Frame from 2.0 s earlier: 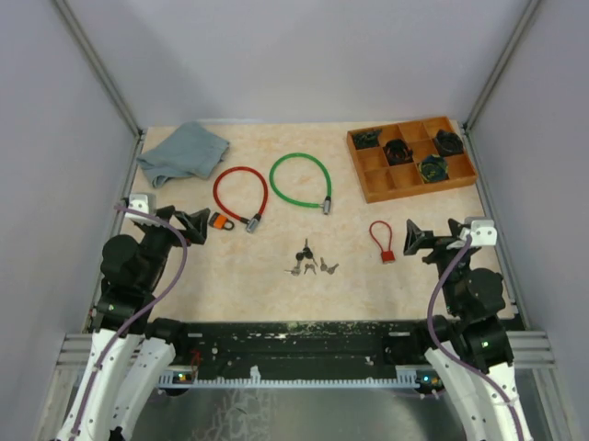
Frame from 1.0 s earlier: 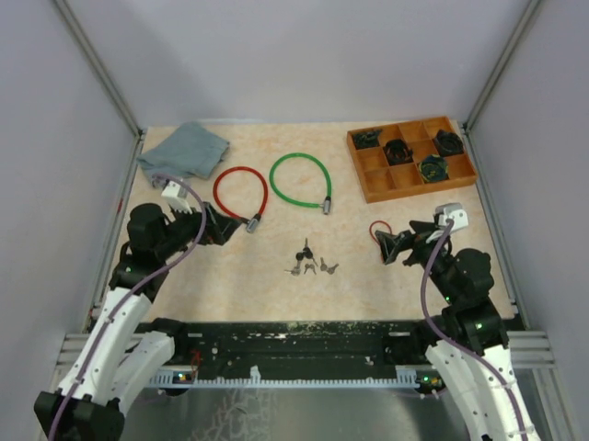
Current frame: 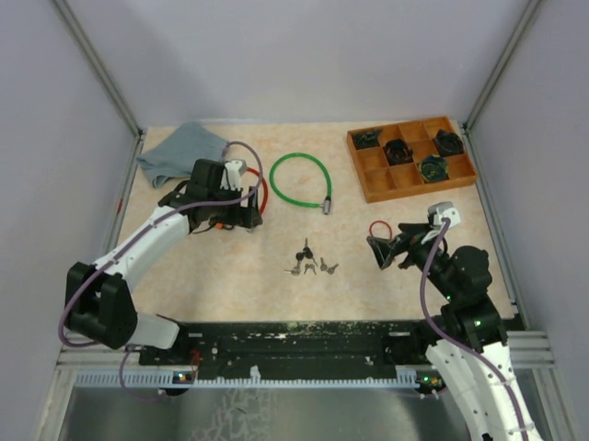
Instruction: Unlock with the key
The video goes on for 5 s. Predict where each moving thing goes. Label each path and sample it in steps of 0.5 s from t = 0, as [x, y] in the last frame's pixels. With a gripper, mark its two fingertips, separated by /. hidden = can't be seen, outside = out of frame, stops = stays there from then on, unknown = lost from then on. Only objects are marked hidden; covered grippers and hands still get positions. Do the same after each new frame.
small red cable padlock: [383, 243] [383, 243] [383, 243] [383, 243] [382, 242] [377, 242] [357, 241] [312, 236] [280, 238] [283, 243] hidden
small silver keys: [310, 268] [310, 268] [310, 268] [310, 268] [310, 268] [310, 268] [310, 268] [310, 268] [310, 268] [310, 268] [326, 271]
robot's left gripper: [236, 217]/[261, 221] [242, 228]/[266, 233] [249, 236]/[273, 238] [253, 241]/[275, 241] [260, 243]/[280, 243] [265, 246]/[283, 246] [271, 252]/[286, 250] [269, 257]/[282, 253] [249, 251]/[264, 245] stops
robot's right gripper: [369, 235]/[398, 223] [366, 237]/[395, 224] [361, 239]/[390, 235] [364, 243]/[394, 246] [371, 251]/[397, 255] [375, 253]/[387, 254] [358, 254]/[368, 253] [315, 250]/[324, 247] [276, 248]/[285, 244] [285, 256]/[294, 253] [306, 266]/[315, 262]

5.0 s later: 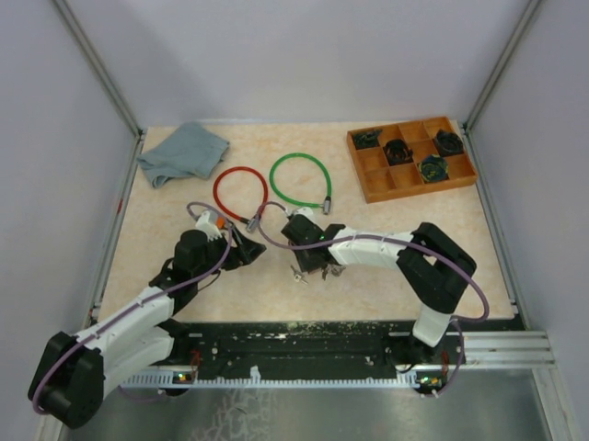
small silver keys: [327, 271] [327, 271] [327, 271] [327, 271] [327, 271] hidden hidden hidden hidden [324, 285] hidden
robot's left gripper: [247, 251]/[264, 246] [246, 253]/[264, 248] [251, 254]/[268, 250] [261, 258]/[277, 255] [266, 258]/[282, 256] [269, 260]/[285, 258] [271, 259]/[287, 258] [271, 258]/[287, 258] [269, 262]/[285, 261] [269, 264]/[285, 262] [272, 268]/[285, 265]
robot's right gripper: [305, 265]/[314, 261] [284, 253]/[296, 248] [298, 257]/[311, 251] [317, 273]/[328, 266] [318, 271]/[328, 265] [321, 275]/[329, 269] [315, 283]/[323, 278] [320, 286]/[327, 281] [318, 283]/[323, 280] [319, 281]/[321, 279] [318, 280]/[318, 279]

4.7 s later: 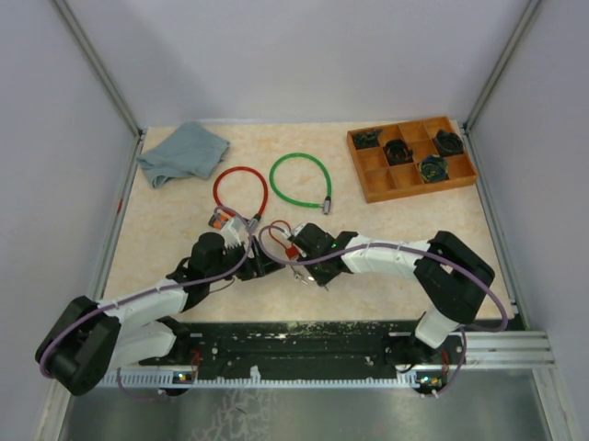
small silver keys: [324, 285] hidden hidden hidden hidden hidden [294, 250] [294, 248] [294, 244] [294, 240] [295, 238]
robot's left gripper: [269, 267]/[284, 264] [275, 267]/[285, 264] [279, 261]/[286, 260] [288, 257]/[292, 257] [290, 255]/[293, 255] [291, 254]/[292, 254] [289, 248]/[289, 248] [281, 235]/[281, 235] [290, 229]/[290, 229] stops
robot's right gripper: [319, 281]/[320, 280] [311, 272]/[311, 272] [305, 262]/[305, 262] [299, 259]/[300, 259] [297, 260]/[297, 260] [295, 261]/[295, 260] [293, 261]/[296, 258] [296, 254]/[302, 247] [292, 257]/[296, 247] [290, 246]/[294, 239] [291, 241]/[296, 234]

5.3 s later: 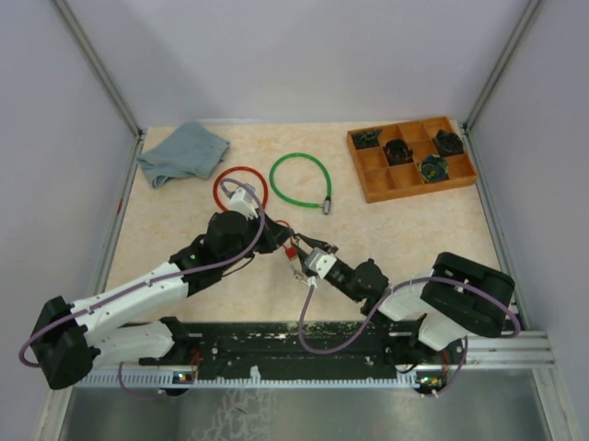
small silver keys: [295, 239] [294, 240] [294, 243] [296, 247] [291, 260] [289, 261] [289, 257] [291, 257] [293, 256] [295, 254] [311, 248]
robot's left gripper: [292, 230]/[292, 230] [294, 234]/[294, 234] [283, 232]/[289, 231] [270, 229]/[281, 233] [283, 236]/[288, 243] [289, 245]/[290, 247] [290, 245]/[290, 245] [291, 243]/[291, 243] [291, 242]/[291, 242] [285, 237]/[290, 240] [272, 236]/[291, 234]
robot's right gripper: [291, 241]/[296, 235] [292, 239]/[294, 236] [292, 241]/[292, 240] [294, 245]/[295, 245] [288, 255]/[288, 254] [286, 256]/[286, 255] [288, 256]/[288, 248] [290, 253]/[290, 245] [289, 250]/[289, 249] [294, 248]/[294, 248] [312, 246]/[313, 246]

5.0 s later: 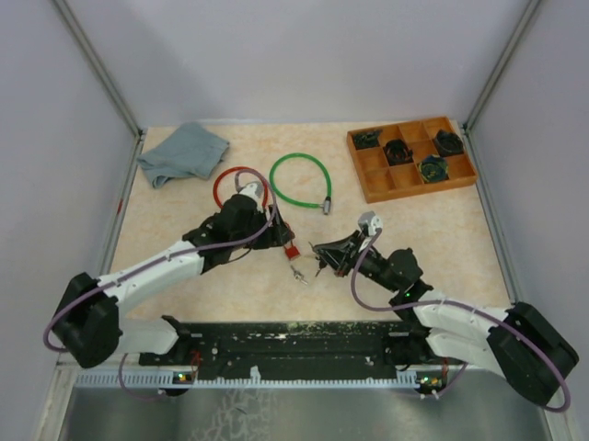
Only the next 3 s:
small red cable padlock: [285, 240] [285, 240] [285, 240] [285, 240] [282, 242] [280, 234] [281, 220]
small silver keys: [312, 248] [327, 245] [328, 245] [328, 245] [325, 249] [314, 252] [300, 254]
robot's left gripper: [273, 236]/[292, 234] [276, 238]/[299, 234] [277, 250]/[298, 243] [283, 251]/[296, 246] [282, 253]/[291, 250] [280, 241]/[289, 237] [284, 231]/[292, 226]
robot's right gripper: [314, 246]/[314, 245] [328, 244]/[328, 244] [330, 243]/[330, 243] [330, 243]/[330, 243] [326, 248]/[327, 248] [311, 252]/[312, 252] [300, 254]/[301, 253]

